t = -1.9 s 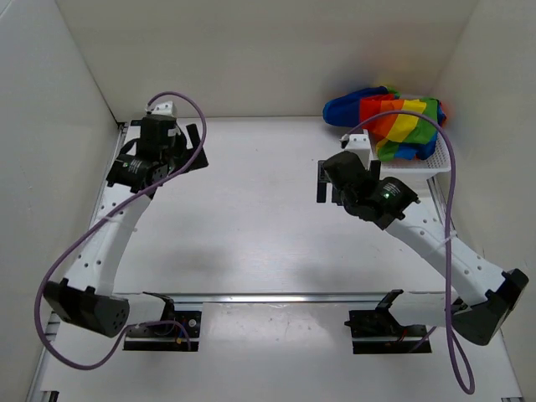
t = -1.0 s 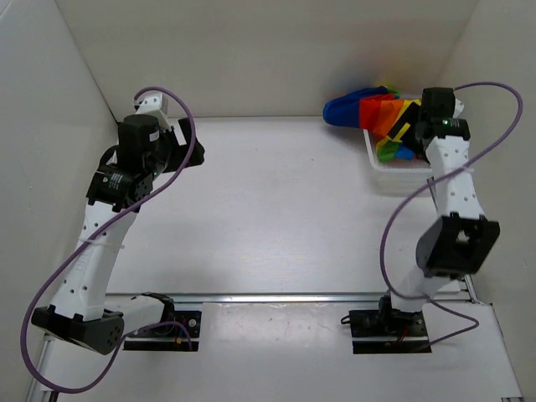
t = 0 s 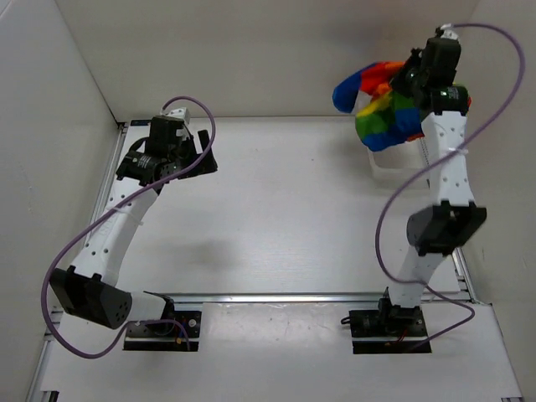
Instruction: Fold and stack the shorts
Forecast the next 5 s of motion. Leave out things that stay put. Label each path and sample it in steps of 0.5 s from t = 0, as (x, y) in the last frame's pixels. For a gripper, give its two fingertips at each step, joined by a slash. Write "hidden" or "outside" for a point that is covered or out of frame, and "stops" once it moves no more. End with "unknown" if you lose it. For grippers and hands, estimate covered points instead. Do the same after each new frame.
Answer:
rainbow striped shorts: (392, 104) (312, 175) (294, 191) (292, 190) (286, 184) (282, 187) (283, 212) (284, 224) (284, 224) (277, 201) (280, 195)
robot's left gripper: (187, 170)/(215, 165) (145, 165)/(176, 152) (184, 195)/(189, 193) (240, 224)/(264, 220) (256, 213)/(261, 212) (257, 172)/(257, 172) (250, 216)/(274, 216) (218, 245)/(240, 242) (225, 287)/(251, 281) (234, 230)/(234, 230) (220, 166)/(221, 166)
robot's right gripper: (391, 78)/(391, 78) (299, 126)/(322, 126) (332, 195)/(338, 196) (309, 251)/(328, 261) (297, 244)/(315, 250) (318, 186)/(318, 186) (347, 204)/(373, 210) (356, 236)/(371, 244) (336, 274)/(350, 286) (343, 220)/(343, 220) (353, 170)/(353, 171)

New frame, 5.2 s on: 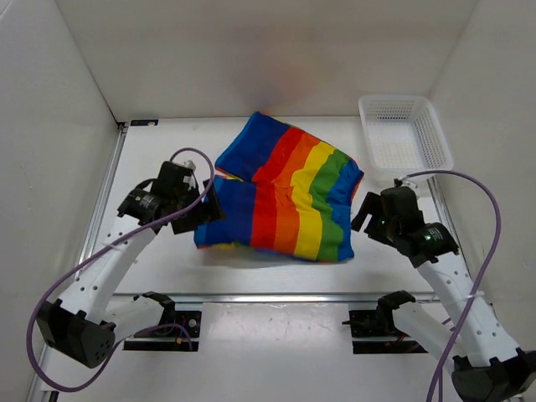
rainbow striped shorts: (282, 197) (281, 203) (281, 201) (281, 196) (280, 174) (280, 156) (271, 175) (262, 207) (262, 219) (264, 217) (267, 214)
robot's left gripper: (198, 226)/(224, 216) (197, 267)/(220, 254) (199, 271)/(218, 254) (209, 252)/(209, 252) (192, 144)/(192, 144) (169, 121)/(169, 121) (96, 140)/(96, 140) (156, 103)/(156, 103) (199, 125)/(199, 125) (193, 119)/(193, 119) (199, 195)/(199, 195)
robot's right gripper: (353, 222)/(378, 232) (344, 250)/(363, 262) (337, 252)/(349, 264) (345, 249)/(345, 249) (361, 163)/(361, 163) (376, 130)/(376, 130) (406, 137)/(406, 137) (370, 144)/(370, 144) (335, 156)/(335, 156) (333, 136)/(333, 136) (348, 176)/(348, 176)

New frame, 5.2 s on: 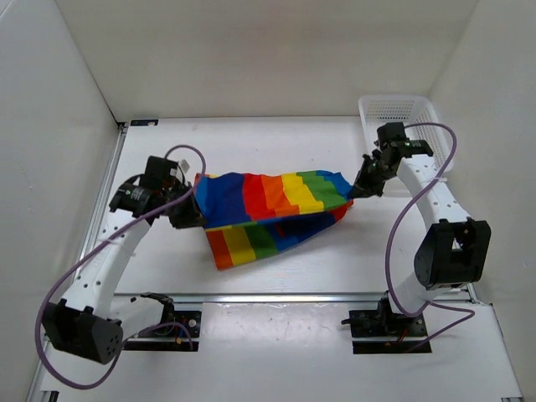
rainbow striped shorts: (268, 214) (271, 218) (271, 225) (270, 230) (275, 223) (285, 206) (287, 208) (282, 210) (281, 215) (285, 208) (284, 192)
robot's left gripper: (207, 223)/(207, 223) (218, 265)/(221, 264) (214, 246)/(227, 241) (207, 300)/(230, 291) (230, 272)/(230, 272) (205, 235)/(229, 228) (208, 252)/(219, 247) (207, 224)/(207, 224) (194, 206)/(194, 206) (206, 124)/(206, 124) (228, 91)/(228, 91)
robot's right gripper: (350, 197)/(350, 197) (352, 210)/(352, 210) (345, 206)/(367, 217) (348, 226)/(364, 236) (352, 228)/(352, 228) (356, 236)/(356, 236) (358, 238)/(358, 238) (360, 236)/(360, 236) (365, 227)/(365, 227) (365, 158)/(365, 158) (367, 163)/(367, 163)

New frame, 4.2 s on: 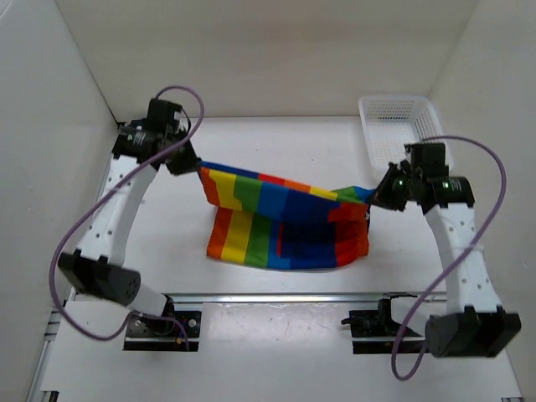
rainbow striped shorts: (286, 218) (285, 201) (284, 187) (286, 197) (290, 211) (290, 218) (290, 216) (292, 197) (290, 174) (290, 189) (293, 193)
robot's left gripper: (197, 168)/(197, 168) (218, 111)/(218, 111) (230, 87)/(230, 87) (221, 136)/(221, 136) (215, 214)/(215, 214) (210, 263)/(232, 254) (218, 264)/(231, 258) (224, 239)/(224, 239) (195, 136)/(195, 136) (214, 217)/(224, 212) (221, 224)/(242, 218)
robot's right gripper: (368, 200)/(368, 200) (367, 156)/(367, 156) (367, 162)/(367, 162) (372, 170)/(372, 170) (372, 218)/(372, 218) (356, 223)/(378, 238) (355, 233)/(371, 244) (359, 221)/(360, 222) (351, 131)/(352, 131) (361, 201)/(362, 202) (364, 210)/(365, 211)

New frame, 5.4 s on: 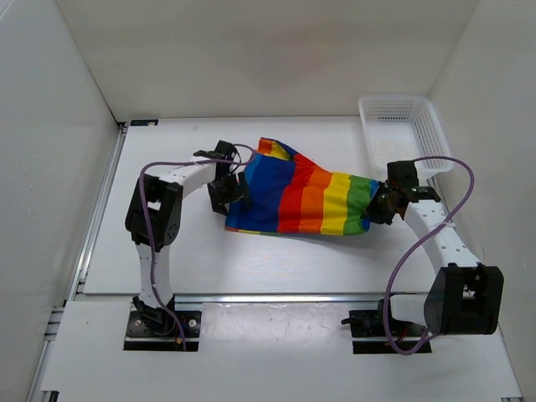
rainbow striped shorts: (294, 193) (295, 187) (268, 192) (270, 233) (270, 235) (272, 235) (274, 223) (278, 211) (276, 192) (277, 193) (278, 203)
robot's left gripper: (229, 215)/(249, 208) (238, 191)/(238, 191) (206, 204)/(206, 204) (192, 258)/(213, 245) (199, 287)/(212, 277) (204, 280)/(205, 279) (206, 225)/(206, 225) (217, 136)/(217, 136) (234, 89)/(234, 89) (232, 112)/(232, 112) (217, 177)/(217, 177)
robot's right gripper: (363, 216)/(364, 217) (360, 212)/(361, 213) (344, 213)/(345, 213) (342, 244)/(356, 252) (347, 260)/(350, 262) (347, 258)/(349, 259) (352, 235)/(352, 235) (359, 182)/(359, 182) (363, 174)/(363, 174) (358, 175)/(358, 175) (359, 200)/(359, 200)

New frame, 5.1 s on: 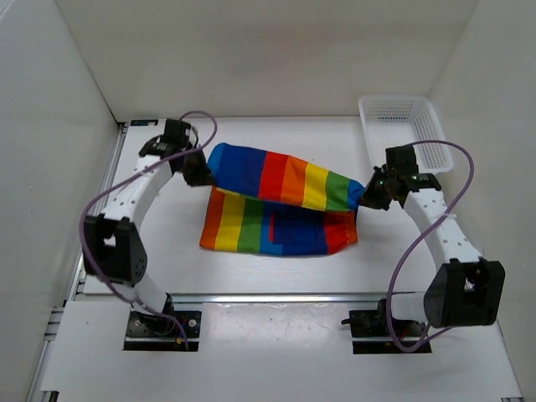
rainbow striped shorts: (278, 203) (278, 216) (276, 217) (277, 217) (278, 215) (277, 211) (274, 169) (269, 124) (265, 188) (267, 200) (267, 200)
robot's left gripper: (216, 183)/(216, 183) (211, 245)/(212, 245) (198, 257)/(220, 245) (199, 261)/(218, 249) (215, 246)/(215, 246) (215, 245)/(215, 245) (213, 206)/(213, 206) (188, 120)/(188, 120) (185, 233)/(208, 219) (184, 214)/(205, 202) (184, 203)/(202, 194)
robot's right gripper: (359, 202)/(359, 202) (360, 226)/(367, 230) (350, 237)/(371, 249) (345, 236)/(363, 247) (341, 236)/(358, 247) (339, 236)/(340, 237) (344, 207)/(344, 207) (351, 113)/(351, 113) (344, 210)/(367, 223) (342, 203)/(364, 212) (334, 210)/(348, 216)

